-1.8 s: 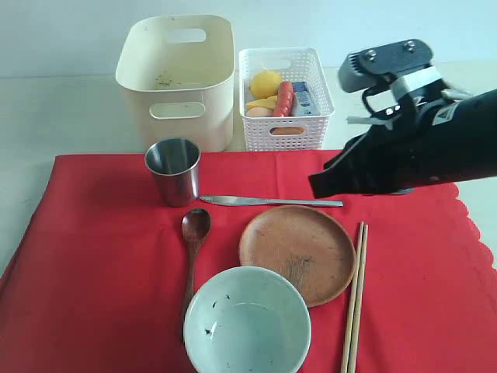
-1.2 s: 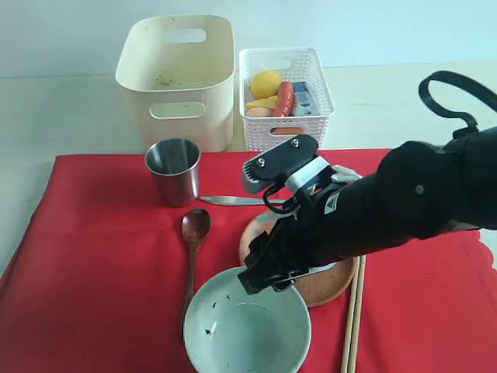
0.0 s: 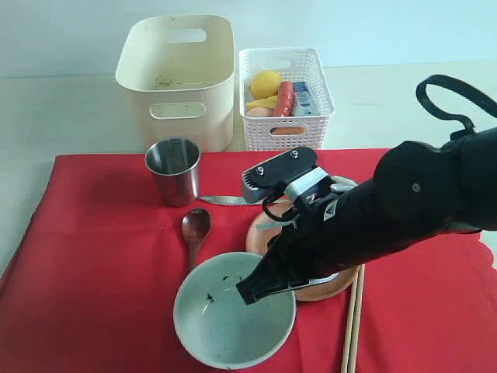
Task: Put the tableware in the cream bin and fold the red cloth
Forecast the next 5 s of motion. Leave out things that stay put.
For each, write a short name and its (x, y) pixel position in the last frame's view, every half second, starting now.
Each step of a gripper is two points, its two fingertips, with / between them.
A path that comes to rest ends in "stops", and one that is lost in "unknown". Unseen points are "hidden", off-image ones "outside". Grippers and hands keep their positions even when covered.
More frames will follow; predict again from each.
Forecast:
pale green bowl: (235, 310) (219, 271) (204, 232) (184, 53) (174, 24) (168, 32) (169, 54) (181, 97) (182, 99) hidden hidden
robot's right gripper: (266, 270)/(271, 266) (262, 244)/(265, 243) (234, 188)/(236, 186) (219, 1)/(221, 0) (193, 6)/(195, 6) (194, 8)/(197, 8) (186, 8)/(212, 4) outside (218, 56)/(218, 55) (155, 155)/(183, 133) (141, 186)/(167, 155)

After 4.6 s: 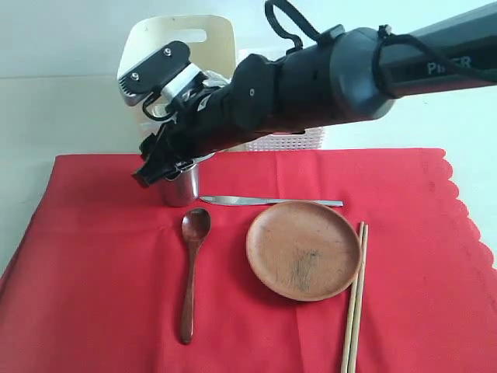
steel cup: (174, 172) (173, 164) (166, 140) hidden hidden hidden (190, 95) stops
robot's right gripper: (146, 160)/(180, 132) (146, 185)/(164, 162) (142, 149)/(147, 143) outside (157, 46)/(164, 44) (133, 66)/(181, 43) (97, 19)/(103, 14) (312, 140)/(312, 140) (252, 200)/(283, 181) (177, 264)/(211, 236) (179, 274)/(213, 247)

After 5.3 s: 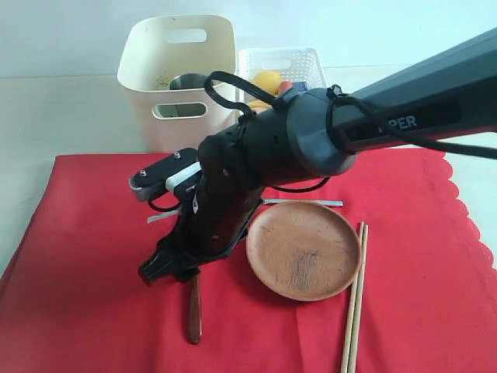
dark wooden spoon: (193, 269) (195, 269) (174, 201) (145, 109) (162, 39) (161, 30) (159, 48) hidden hidden hidden hidden
robot's right gripper: (174, 275)/(209, 250) (187, 267)/(194, 263) (169, 232)/(177, 228) (121, 132)/(129, 128) (157, 26)/(165, 24) (149, 7)/(157, 7) (146, 12)/(173, 14) (139, 44)/(164, 41) (197, 77)/(198, 76) (293, 129)/(294, 129) (366, 173)/(366, 173)

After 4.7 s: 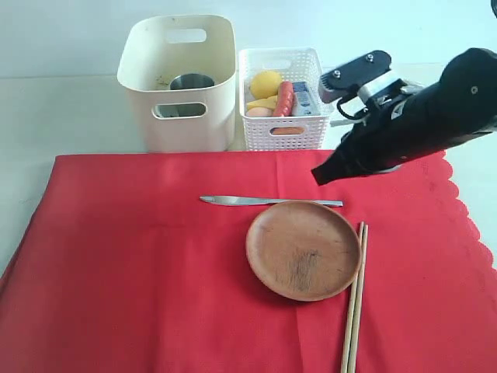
brown wooden plate: (304, 250) (304, 250) (304, 250) (301, 252) (289, 261) (275, 259) (259, 225) (218, 85) (193, 32) (187, 64) (187, 83)
robot's right gripper: (337, 162)/(337, 162) (340, 210)/(340, 210) (331, 207)/(350, 199) (323, 233)/(349, 223) (316, 235)/(325, 231) (301, 216)/(305, 214) (286, 181)/(290, 180) (258, 29)/(263, 29) (228, 17)/(231, 19) (219, 10)/(241, 29) (272, 24)/(277, 28)

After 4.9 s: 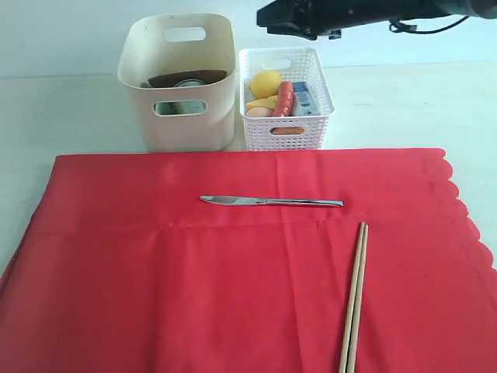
steel table knife: (270, 201) (270, 201) (270, 201) (270, 201) (270, 201) (269, 202) (269, 202) (263, 199) (244, 176) (229, 145) (217, 111)
robot's right gripper: (260, 22)/(270, 30) (294, 32)/(294, 32) (337, 127)/(337, 127) (299, 169)/(299, 169) (273, 192)/(291, 179) (272, 215)/(290, 193) (281, 214)/(285, 207) (277, 210)/(280, 203) (253, 182)/(257, 175) (236, 152)/(242, 147) (230, 129)/(236, 124)

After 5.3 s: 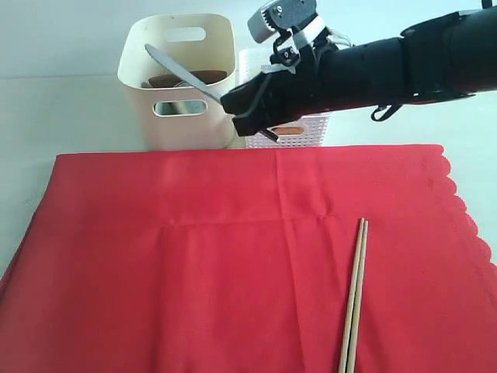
steel table knife: (211, 93) (204, 78) (201, 74) (198, 71) (198, 75) stops
pair of wooden chopsticks: (354, 297) (354, 297) (354, 297) (354, 297) (354, 297) (354, 297) (354, 297) (354, 297) (354, 297) (349, 295) (342, 295)
robot's right gripper: (223, 105)/(229, 101) (196, 44)/(202, 42) (186, 36)/(193, 37) (185, 30)/(219, 40) (205, 52)/(211, 53) (261, 67)/(262, 67) (346, 101)/(346, 101) (367, 225)/(396, 226) (334, 266)/(370, 265) (339, 258)/(374, 255) (337, 251)/(359, 250)

